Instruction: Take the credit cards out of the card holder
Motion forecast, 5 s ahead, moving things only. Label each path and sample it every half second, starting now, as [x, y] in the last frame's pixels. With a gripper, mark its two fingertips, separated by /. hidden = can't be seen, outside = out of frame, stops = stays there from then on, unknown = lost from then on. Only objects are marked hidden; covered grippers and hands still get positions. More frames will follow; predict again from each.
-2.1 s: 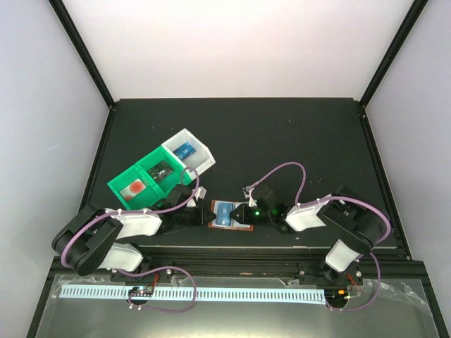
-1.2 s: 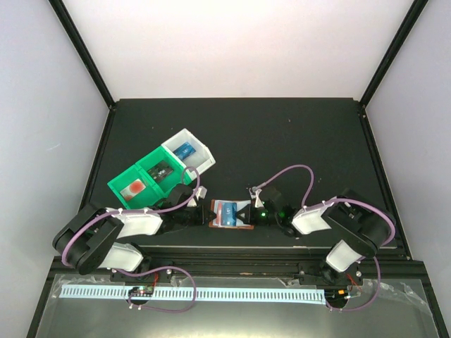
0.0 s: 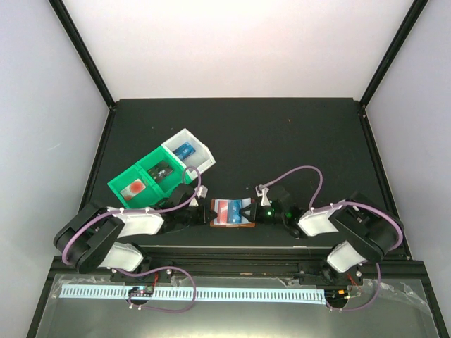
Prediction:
blue credit card: [235, 212] [241, 211] [242, 198] [239, 185] [231, 184] [231, 183] [231, 182] [231, 181] [222, 168] [199, 157] [185, 148]
left gripper: [217, 214]/[217, 216] [216, 212]/[216, 214] [220, 199]/[220, 202] [217, 192]/[217, 195] [220, 194]/[220, 196] [222, 192]/[222, 195] [222, 191]/[222, 193] [221, 189]/[221, 191] [211, 177]/[211, 179] [192, 162]/[192, 164] [180, 148]/[180, 150]
right gripper: [239, 211]/[239, 213] [245, 211]/[245, 213] [247, 199]/[247, 201] [244, 188]/[244, 190] [238, 186]/[238, 188] [237, 186]/[237, 188] [238, 186]/[238, 189] [241, 186]/[240, 190] [245, 188]/[243, 192] [247, 190]/[245, 195] [248, 191]/[247, 196]

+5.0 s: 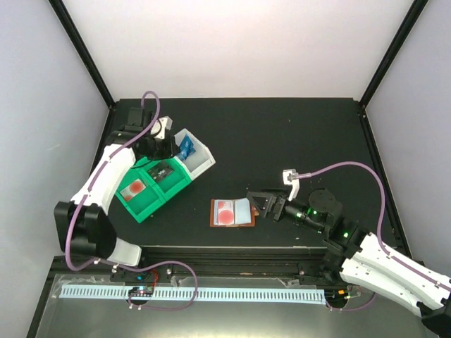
left gripper: [180, 149]/[180, 151] [182, 145]/[182, 147] [180, 147]/[180, 149] [180, 146]/[180, 148] [179, 142]/[176, 147] [180, 138]/[175, 145] [184, 137]/[181, 143] [191, 152]/[188, 158] [196, 181]/[194, 186] [202, 195]/[200, 199] [205, 200]/[204, 204]
right gripper: [248, 192]/[247, 196] [247, 189]/[246, 194] [247, 188]/[245, 193] [248, 186]/[246, 190] [252, 184]/[250, 188] [253, 184]/[251, 189] [252, 188]/[250, 192] [247, 195]/[246, 199] [241, 206]/[240, 209] [235, 210]/[235, 213] [230, 210]/[230, 214]

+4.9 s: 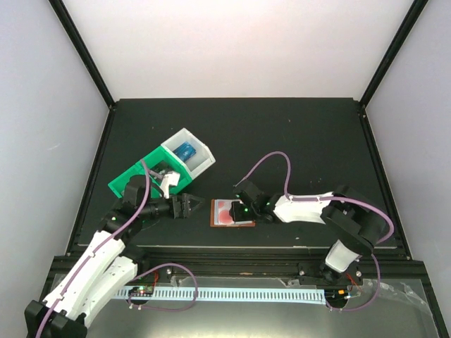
left gripper: [205, 199]/[204, 204] [206, 204]/[205, 208] [220, 202]/[220, 205] [227, 206]/[226, 209] [227, 211]/[226, 213] [228, 209]/[227, 212] [230, 210]/[229, 213] [226, 211]/[226, 213] [225, 212]/[225, 215] [226, 216]/[225, 219] [226, 216]/[225, 219]

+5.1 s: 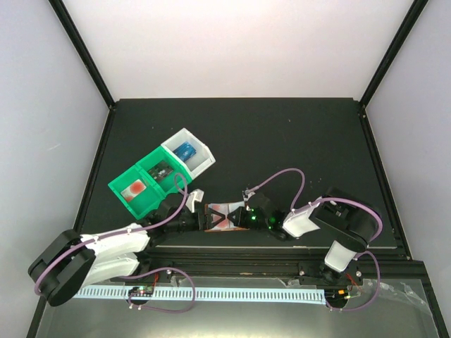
red and white credit card: [221, 217] [221, 218] [221, 218] [223, 217] [225, 217] [232, 217] [238, 217] stops
left gripper: [225, 215]/[225, 218] [225, 216]/[225, 219] [226, 217]/[226, 220] [227, 215]/[227, 218] [230, 215]/[230, 217] [237, 214]/[236, 217] stops
right gripper: [227, 215]/[227, 218] [228, 215]/[228, 218] [228, 216]/[228, 219] [228, 216]/[228, 219] [230, 218]/[230, 220] [239, 212]/[239, 215] [246, 208]/[245, 211] [248, 209]/[248, 213] [241, 210]/[241, 214] [242, 216]/[242, 219] [243, 218]/[243, 220]

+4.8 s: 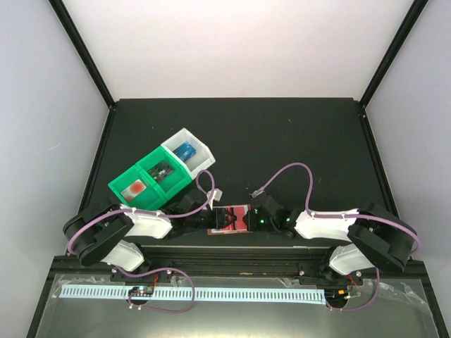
red and white credit card: [240, 218] [238, 218] [238, 218] [237, 218] [236, 218] [228, 213] [219, 207] [211, 197] [209, 198] [212, 206] [211, 207]
left gripper: [237, 216]/[237, 219] [237, 215]/[237, 219] [236, 215]/[236, 219] [235, 215]/[235, 218] [233, 217]/[233, 219] [225, 212]/[225, 214] [216, 207]/[216, 209] [208, 199]/[208, 201] [205, 198]/[205, 201] [208, 205]/[208, 207] [207, 206]/[207, 208]
right gripper: [242, 218]/[242, 220] [243, 218]/[243, 220] [243, 218]/[243, 220] [243, 218]/[243, 220] [243, 218]/[243, 221] [245, 216]/[245, 219] [246, 213]/[246, 216] [245, 199]/[243, 204] [233, 209]/[229, 224] [218, 204]/[216, 219] [218, 208]/[217, 222]

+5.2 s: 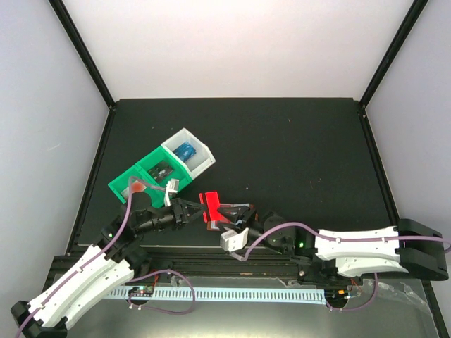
red and white credit card: [211, 207] [211, 206] [220, 199] [214, 203] [206, 207] [204, 209] [190, 196] [163, 184] [136, 183] [134, 187] [133, 189]
left gripper: [206, 206]/[206, 208] [207, 203]/[206, 207] [199, 201]/[199, 205] [197, 204]/[197, 208] [197, 207]/[197, 211] [196, 207]/[196, 209] [185, 195]/[185, 197] [163, 182]/[163, 184] [141, 182]/[141, 184] [136, 181]/[136, 183] [135, 178]/[133, 182]
right gripper: [218, 209]/[217, 223] [218, 208]/[220, 215] [227, 203]/[228, 206] [221, 206]/[221, 208] [214, 210]/[214, 213] [213, 213]/[212, 216] [228, 217]/[223, 235] [240, 214]/[234, 236] [248, 213]/[239, 234] [249, 212]/[242, 234] [253, 207]/[243, 229]

